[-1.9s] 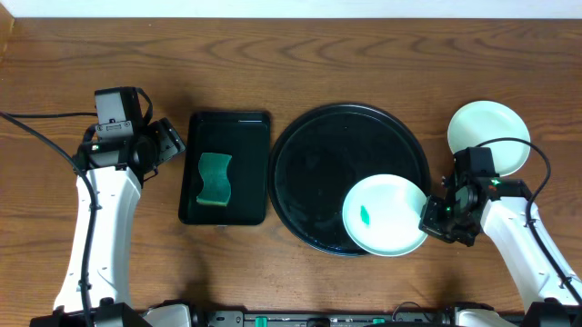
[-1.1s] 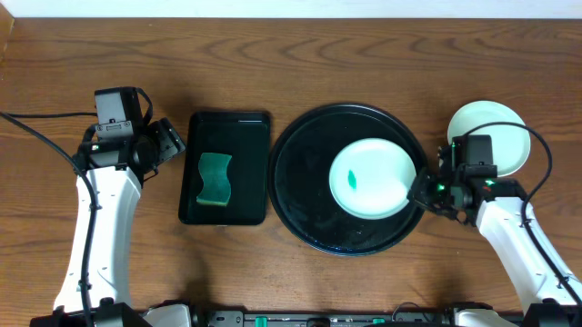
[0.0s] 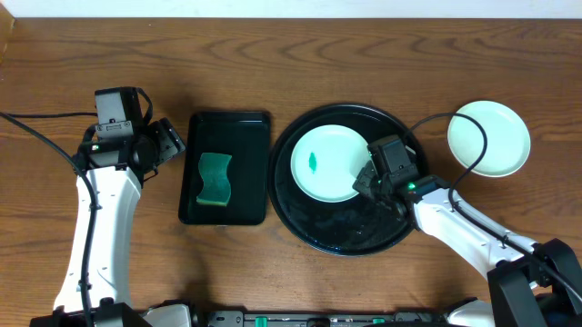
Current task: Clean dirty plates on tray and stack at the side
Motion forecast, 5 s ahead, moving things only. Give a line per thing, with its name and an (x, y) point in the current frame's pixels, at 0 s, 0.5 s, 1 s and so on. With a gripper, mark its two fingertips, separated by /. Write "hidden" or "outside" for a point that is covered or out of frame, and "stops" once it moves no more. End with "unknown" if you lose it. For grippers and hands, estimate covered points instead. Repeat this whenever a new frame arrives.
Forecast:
robot's right gripper: (366, 181)/(366, 181) (356, 180)/(369, 186) (365, 151)/(394, 155) (387, 127)/(415, 126) (370, 152)/(380, 150) (367, 160)/(378, 158) (366, 161)/(371, 160) (367, 158)/(368, 158) stops

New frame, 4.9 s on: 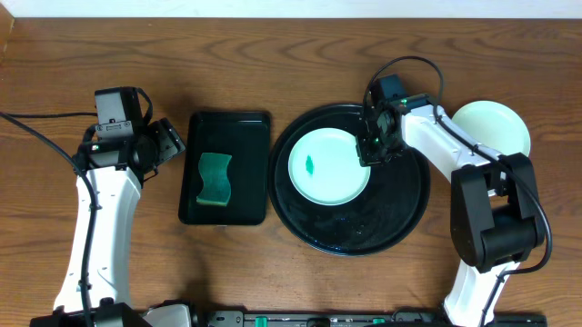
robot's left gripper: (137, 157)/(170, 138) (137, 157)/(170, 138) (137, 157)/(170, 138) (137, 157)/(170, 138) (137, 157)/(170, 138) (137, 157)/(170, 138) (137, 157)/(170, 138) (139, 156)/(169, 139) (176, 174)/(194, 166) (199, 180)/(221, 175) (198, 178)/(220, 174)

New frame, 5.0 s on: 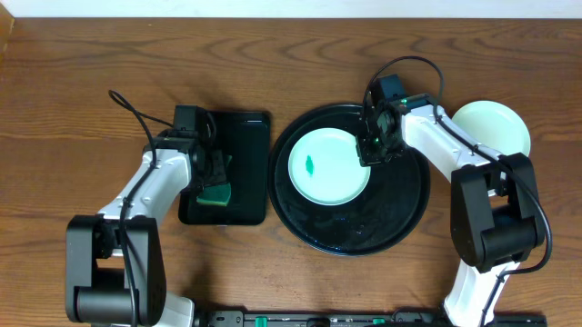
green sponge: (215, 179) (215, 179) (214, 180) (211, 171) (206, 160) (216, 169) (221, 175) (223, 176) (224, 175) (224, 175) (222, 168)
robot's left gripper: (198, 178)/(220, 174) (203, 176)/(223, 172) (209, 181)/(221, 179) (211, 171)/(215, 170) (204, 155)/(208, 154) (219, 171)/(223, 170) (216, 171)/(228, 169) (216, 174)/(230, 171) (215, 176)/(231, 172) (222, 176)/(226, 176) (218, 157)/(220, 157)

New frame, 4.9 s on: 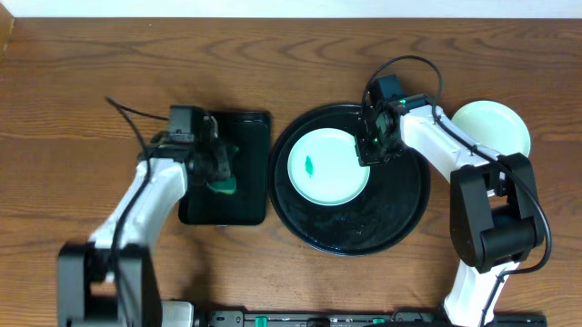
green sponge: (223, 168) (220, 166) (218, 163) (216, 162) (216, 164) (212, 167) (204, 148) (233, 140) (274, 145) (300, 150) (300, 155)
robot's left gripper: (220, 166)/(223, 166) (213, 152)/(216, 151) (213, 161)/(215, 161) (213, 162)/(215, 161) (214, 164)/(216, 163) (208, 165)/(211, 165) (199, 147)/(201, 146) (231, 139)/(233, 139) (284, 137)/(286, 137) (296, 142)/(299, 142) (296, 152)/(299, 152)

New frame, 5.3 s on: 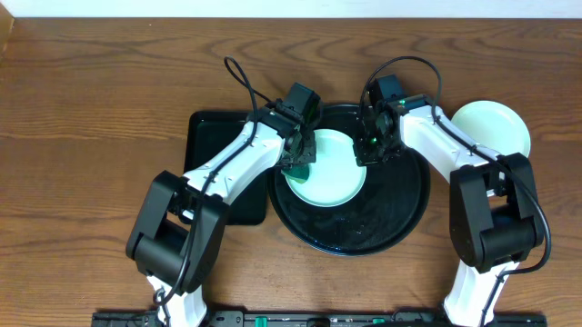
green sponge: (299, 159) (301, 160) (302, 160) (303, 161) (306, 163) (316, 163) (311, 153) (306, 151) (307, 153) (310, 154) (313, 154)
robot's left gripper: (296, 156)/(299, 155) (298, 157)/(301, 156) (300, 160)/(303, 160) (300, 161)/(302, 161) (303, 163)/(305, 163) (323, 164)/(325, 163) (317, 146)/(319, 145) (301, 147)/(304, 147) (300, 157)/(302, 157) (311, 154)/(313, 153) (315, 151)/(317, 151)

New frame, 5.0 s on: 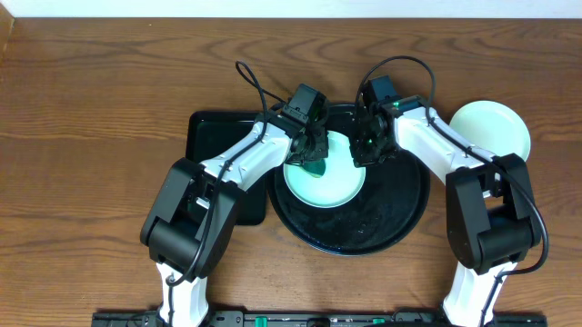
pale green plate with green smear: (325, 169) (324, 169) (320, 171) stops
green sponge: (313, 154) (329, 164) (307, 148) (304, 153) (299, 159) (292, 160) (297, 164) (296, 166) (302, 165) (309, 163) (297, 166)
robot's left gripper: (315, 151)/(317, 151) (332, 162)/(335, 162) (308, 145)/(310, 144) (302, 150)/(304, 150) (299, 161)/(301, 161) (296, 160)/(298, 159) (295, 162)/(298, 162) (292, 166)/(294, 166) (316, 170)/(318, 169) (312, 160)/(314, 160) (291, 162)/(294, 162)
robot's right gripper: (360, 160)/(360, 160) (358, 160)/(358, 160) (355, 161)/(355, 161) stops

